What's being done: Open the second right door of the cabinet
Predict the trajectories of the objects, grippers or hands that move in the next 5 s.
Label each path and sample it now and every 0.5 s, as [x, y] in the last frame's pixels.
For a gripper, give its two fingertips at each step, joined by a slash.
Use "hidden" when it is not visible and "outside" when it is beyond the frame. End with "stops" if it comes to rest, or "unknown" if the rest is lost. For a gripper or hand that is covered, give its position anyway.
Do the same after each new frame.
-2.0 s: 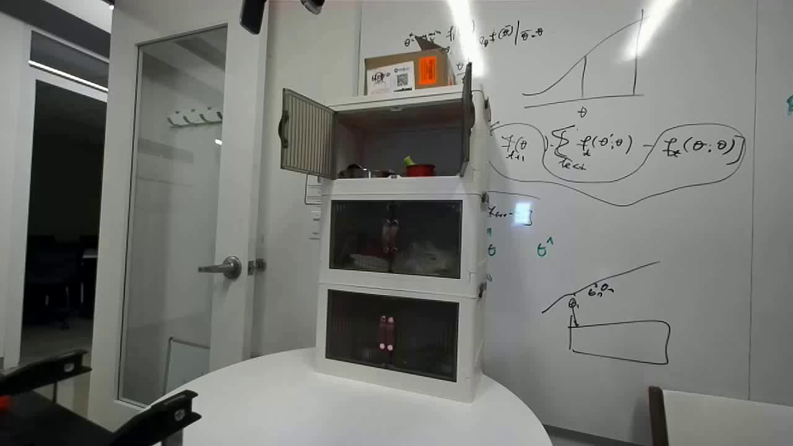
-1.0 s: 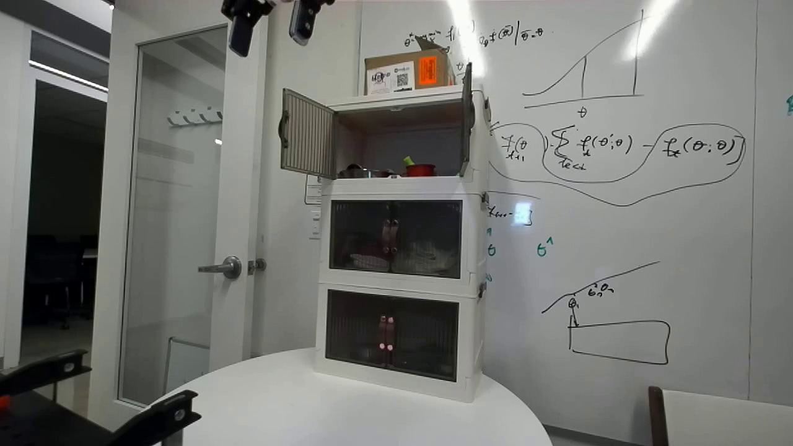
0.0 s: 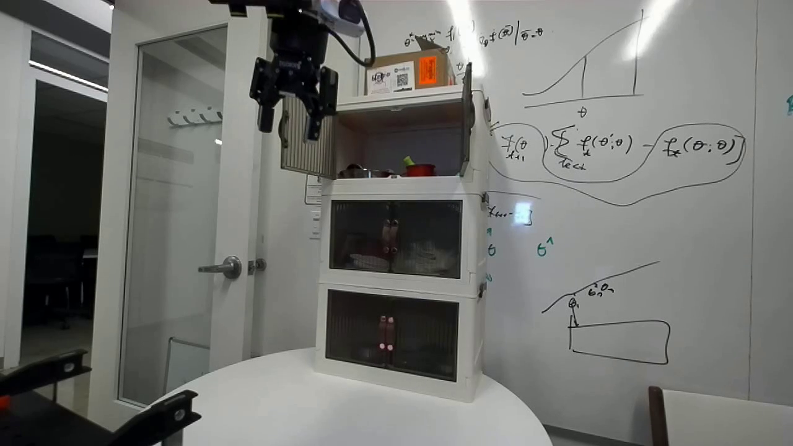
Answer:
gripper: [310, 144]/[268, 135] [296, 172]/[261, 150] [282, 164]/[254, 137] [261, 177]/[236, 142] [282, 203]/[262, 163] [319, 215]/[296, 180] [363, 228]/[341, 199] [367, 232]/[347, 202] [354, 254]/[331, 226] [352, 250]/[326, 227] [380, 240]/[353, 220]

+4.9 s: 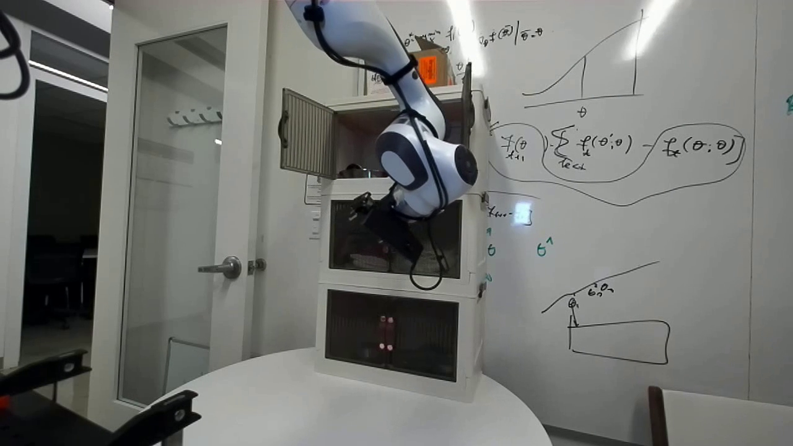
gripper: [377, 241]/[350, 221] [385, 239]/[358, 222] [390, 237]/[362, 223] [393, 238]/[365, 226] [393, 242]/[366, 230] [393, 239]/[377, 233] [391, 236]/[390, 236] [390, 236]/[390, 236] [387, 237]/[387, 237] [389, 238]/[385, 236] [401, 239]/[381, 230]

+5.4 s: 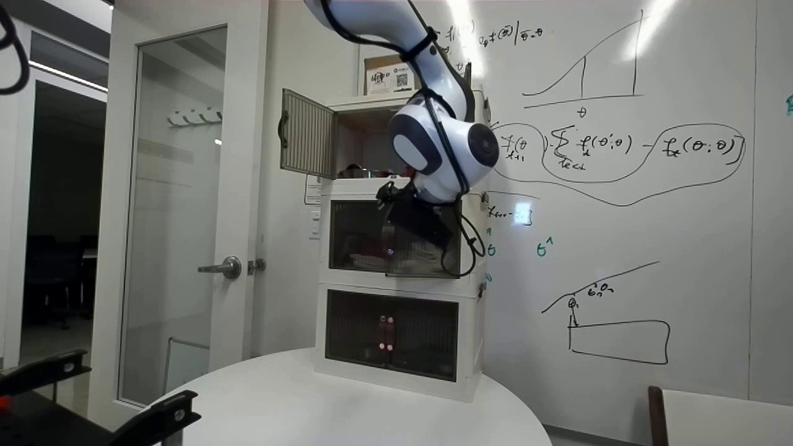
gripper: [409, 225]/[379, 209] [406, 198]/[377, 177] [407, 194]/[377, 174] [379, 189]/[352, 169] [388, 166]/[363, 150] [397, 177]/[372, 167] [403, 189]/[382, 179] [405, 202]/[386, 191] [414, 207]/[395, 198] [417, 206]/[397, 198] [427, 206]/[407, 198]

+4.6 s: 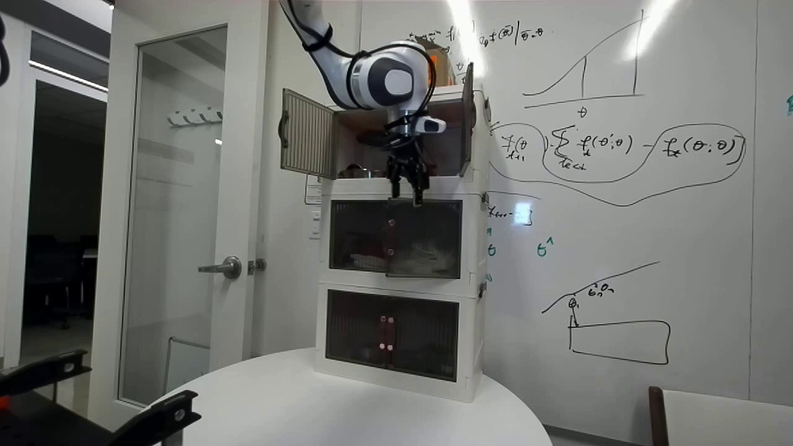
translucent grey cabinet door with pink handle: [424, 238] [425, 238] [425, 238] [425, 238] [425, 238] [425, 238] [430, 239] [432, 239] [432, 239] [433, 239] [442, 239]
gripper: [417, 206]/[397, 198] [431, 207]/[411, 199] [430, 201]/[409, 193] [394, 179]/[374, 169] [386, 207]/[366, 196] [412, 215]/[390, 207] [435, 215]/[411, 209] [457, 177]/[430, 177] [441, 175]/[416, 172] [418, 201]/[395, 195] [461, 214]/[431, 215]

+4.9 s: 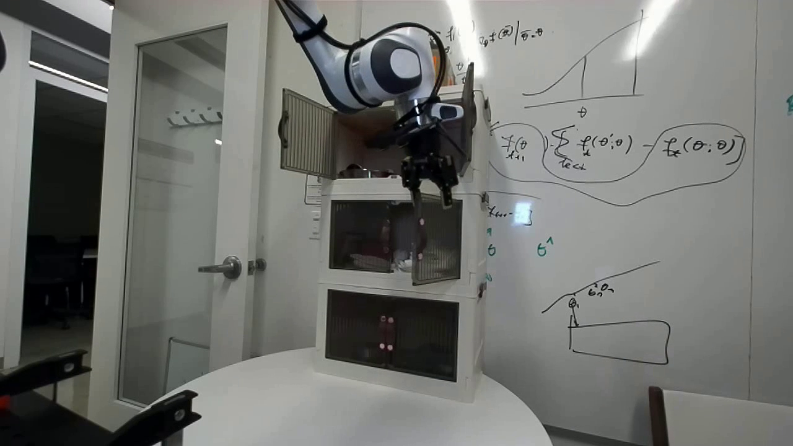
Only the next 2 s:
translucent grey cabinet door with pink handle: [437, 239] [455, 240] [446, 240] [437, 239] [437, 239]
gripper: [447, 208]/[420, 207] [496, 229]/[461, 235] [456, 213]/[423, 212] [376, 150]/[344, 140] [330, 187]/[292, 175]

